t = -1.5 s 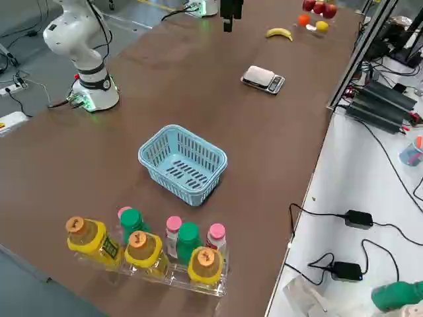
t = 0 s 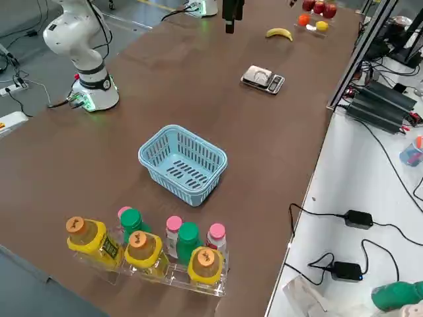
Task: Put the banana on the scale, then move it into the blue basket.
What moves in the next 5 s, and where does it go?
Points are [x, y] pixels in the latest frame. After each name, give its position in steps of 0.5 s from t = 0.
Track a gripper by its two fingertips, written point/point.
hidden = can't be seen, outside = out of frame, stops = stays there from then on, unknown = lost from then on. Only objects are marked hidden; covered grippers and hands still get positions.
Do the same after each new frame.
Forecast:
yellow banana: [280, 33] [280, 33] [280, 33] [279, 32] [279, 30] [279, 28] [268, 49] [262, 62] [259, 69] stops
right gripper: [291, 7]/[295, 1] [286, 19]/[289, 13] [280, 31]/[283, 25] [278, 35]/[281, 29] [278, 32]/[280, 27] [278, 29]/[280, 24] [267, 49]/[269, 45] [261, 63]/[264, 58] [260, 70]/[262, 64] [261, 69]/[264, 63] [262, 69]/[266, 62]

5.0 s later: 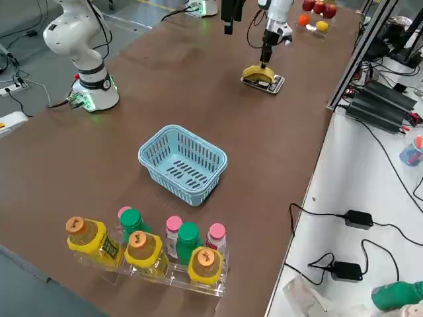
yellow banana: [259, 71] [259, 71] [259, 71] [259, 71] [259, 71] [259, 71] [259, 71] [260, 71] [265, 71] [270, 70] [252, 85]
left gripper: [228, 34]/[237, 20] [241, 31]/[250, 18] [254, 28]/[263, 16] [265, 30]/[274, 19] [267, 53]/[274, 42] [268, 67]/[272, 58] [266, 71]/[269, 64] [265, 74]/[267, 69] [269, 74]/[271, 68] [273, 73]/[275, 68] [255, 88]/[257, 83]

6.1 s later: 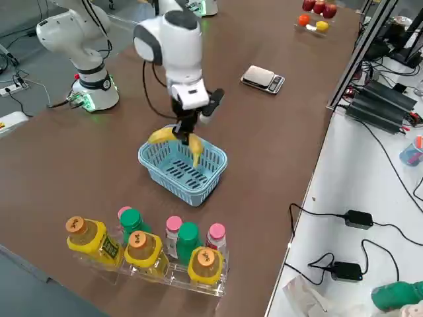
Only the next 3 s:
yellow banana: [180, 139] [181, 144] [183, 149] [190, 165] [192, 172] stops
left gripper: [184, 144]/[188, 136] [185, 149]/[189, 141] [186, 154]/[190, 146] [189, 154]/[196, 142] [210, 118]/[221, 103] [221, 83]/[235, 67] [216, 64]/[231, 49]

